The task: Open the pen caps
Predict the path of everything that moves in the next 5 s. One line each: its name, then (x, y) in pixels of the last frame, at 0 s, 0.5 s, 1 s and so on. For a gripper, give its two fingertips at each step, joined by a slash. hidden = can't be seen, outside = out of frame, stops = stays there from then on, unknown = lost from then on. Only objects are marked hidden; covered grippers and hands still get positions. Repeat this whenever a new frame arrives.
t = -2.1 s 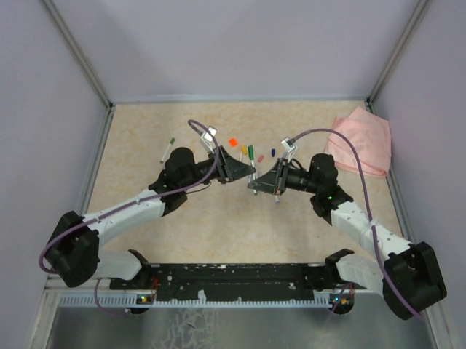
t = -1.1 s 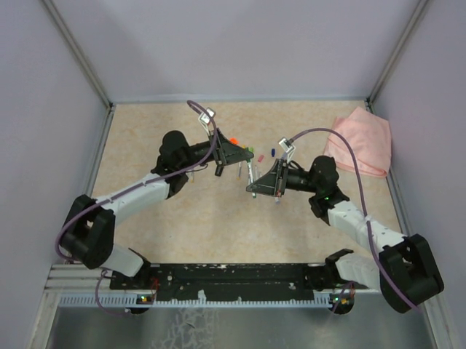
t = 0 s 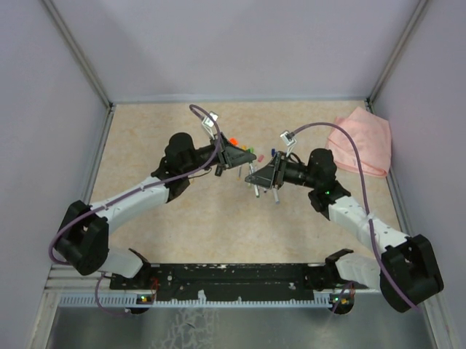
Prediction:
white marker with dark green end: (254, 178) (256, 182) (257, 186) (269, 187) (290, 190) (290, 194) (289, 197) stops
dark green pen cap: (249, 156) (235, 140) (221, 124) (212, 130) (207, 146) (207, 147) (208, 149) (211, 151) (222, 154) (248, 156) (277, 158)
robot's left gripper: (254, 155)/(254, 155) (251, 152)/(251, 152) (223, 100)/(223, 100) (215, 140)/(215, 140) (212, 147)/(212, 147) (212, 149)/(212, 149) (212, 149)/(212, 149) (214, 151)/(214, 151) (223, 154)/(223, 154) (252, 157)/(252, 157) (283, 160)/(283, 160)
robot's right gripper: (245, 178)/(248, 177) (245, 175)/(246, 175) (247, 191)/(247, 191) (273, 181)/(274, 182) (289, 192)/(290, 192) (288, 196)/(289, 196) (287, 198)/(290, 199) (287, 198)/(290, 198) (285, 185)/(289, 186) (292, 169)/(295, 170) (305, 162)/(309, 164)

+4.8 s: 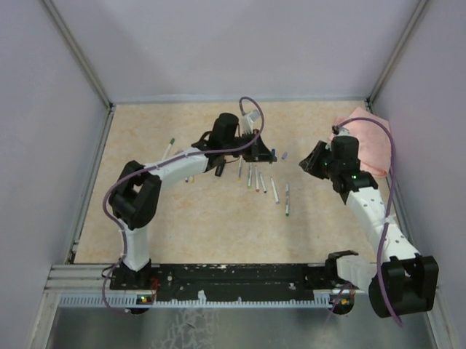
dark green pen cap: (271, 158) (288, 159) hidden (289, 162) (289, 162) hidden hidden hidden hidden hidden hidden
robot's left gripper: (276, 159)/(276, 159) (292, 159)/(292, 159) (289, 163)/(290, 163) (286, 157)/(293, 158) (268, 133)/(277, 138) (198, 153)/(218, 158) (177, 158)/(195, 158) (159, 151)/(175, 151) (162, 149)/(170, 149) (162, 152)/(169, 152) (164, 152)/(165, 152)
robot's right gripper: (301, 163)/(305, 165) (312, 168)/(316, 170) (313, 173)/(317, 175) (313, 173)/(316, 175) (296, 163)/(301, 165) (268, 152)/(276, 150) (260, 156)/(267, 156) (257, 157)/(264, 157) (257, 160)/(265, 160) stops

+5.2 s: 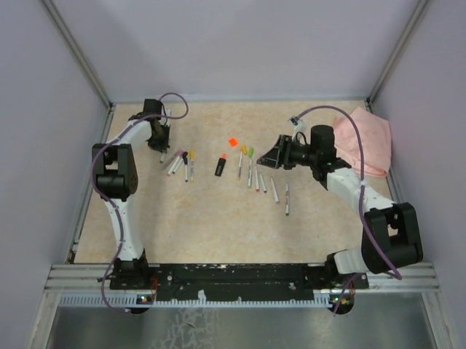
white pen with green tip: (165, 151) (156, 155) (158, 167) (163, 172) (168, 179) (171, 176) (175, 170) (177, 168) (179, 168) (182, 170) (187, 175)
small green pen cap: hidden hidden (159, 153) (161, 156) (166, 162) (168, 160) (170, 154) (172, 151) (173, 153) (175, 155) (179, 159)
robot's left gripper: (163, 152)/(164, 152) (155, 156)/(156, 156) (158, 168)/(159, 167) (163, 172)/(164, 172) (169, 181)/(170, 181) (171, 177)/(172, 177) (176, 169)/(177, 169) (178, 168)/(179, 168) (181, 170)/(182, 169) (175, 165)/(183, 162) (179, 159)/(185, 156)
robot's right gripper: (257, 161)/(265, 161) (255, 158)/(262, 158) (247, 159)/(251, 159) (233, 166)/(236, 166) (217, 163)/(222, 162) (209, 156)/(218, 151) (192, 173)/(200, 167) (178, 182)/(185, 177) (174, 185)/(175, 184) (177, 186)/(178, 185) (183, 190)/(184, 190)

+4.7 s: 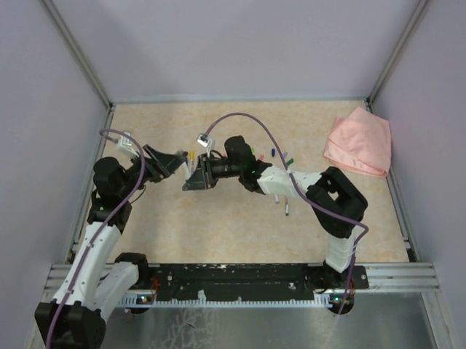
white pen with green tip: (187, 172) (187, 178) (187, 183) (188, 183) (189, 182) (190, 182) (191, 177) (195, 165) (198, 166) (197, 185) (202, 175)
small green pen cap: (179, 156) (179, 162) (178, 168) (179, 167) (181, 167) (182, 166) (185, 161) (189, 149) (182, 130) (157, 97) hidden
robot's left gripper: (176, 161)/(185, 157) (179, 159)/(185, 156) (180, 160)/(183, 158) (182, 162)/(185, 160) (185, 161)/(185, 161) (187, 163)/(187, 163) (187, 159)/(187, 159) (192, 144)/(192, 144) (187, 122)/(187, 122) (158, 89)/(158, 89) (168, 140)/(168, 140)
robot's right gripper: (183, 189)/(183, 188) (183, 192)/(184, 191) (183, 198)/(183, 198) (183, 197)/(184, 196) (183, 196)/(186, 193) (181, 188)/(185, 184) (184, 185)/(185, 185) (190, 171)/(191, 170) (191, 164)/(192, 163) (193, 187)/(193, 187) (205, 161)/(206, 161)

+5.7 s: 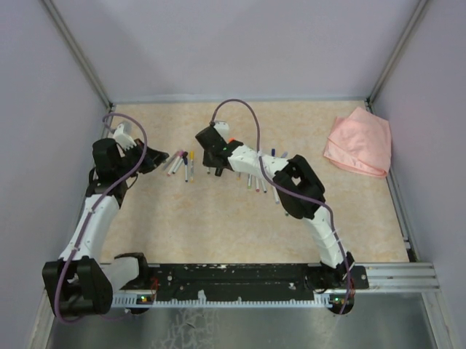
robot's left gripper: (166, 154)/(166, 154) (167, 157)/(167, 157) (167, 157)/(167, 157) (171, 159)/(171, 159) (187, 160)/(187, 160) (213, 140)/(213, 140) (216, 143)/(217, 143) (211, 145)/(217, 144) (196, 138)/(203, 138) (190, 161)/(194, 161) (190, 168)/(194, 169)
robot's right gripper: (207, 162)/(209, 162) (210, 168)/(213, 168) (209, 167)/(213, 167) (209, 165)/(216, 165) (231, 158)/(236, 157) (245, 163)/(250, 162) (252, 161)/(257, 160) stops

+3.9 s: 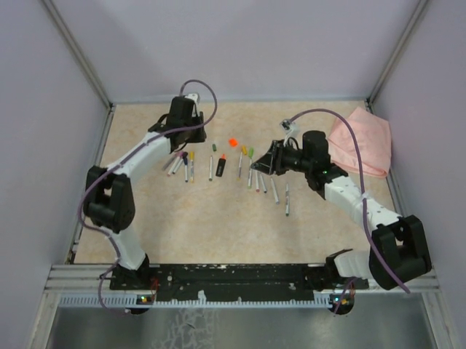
white pen with yellow cap: (191, 166) (191, 166) (191, 166) (192, 160) (192, 152) (197, 154) (199, 151) (203, 152) (204, 154) (203, 157) (201, 158)
robot's left gripper: (199, 136)/(206, 136) (191, 159)/(195, 159) (190, 167)/(194, 168) (191, 168)/(193, 168) (194, 160)/(194, 160) (198, 154)/(198, 154) (200, 154)/(200, 154) (203, 155)/(203, 155) (204, 154)/(206, 155) (190, 147)/(193, 144) (195, 144)/(196, 143)
robot's right gripper: (252, 165)/(257, 164) (251, 165)/(256, 164) (251, 165)/(256, 164) (251, 165)/(255, 164) (249, 164)/(253, 163) (231, 153)/(234, 151) (208, 169)/(212, 164) (202, 169)/(207, 165) (200, 169)/(200, 168) (201, 173)/(202, 173) (199, 175)/(199, 175)

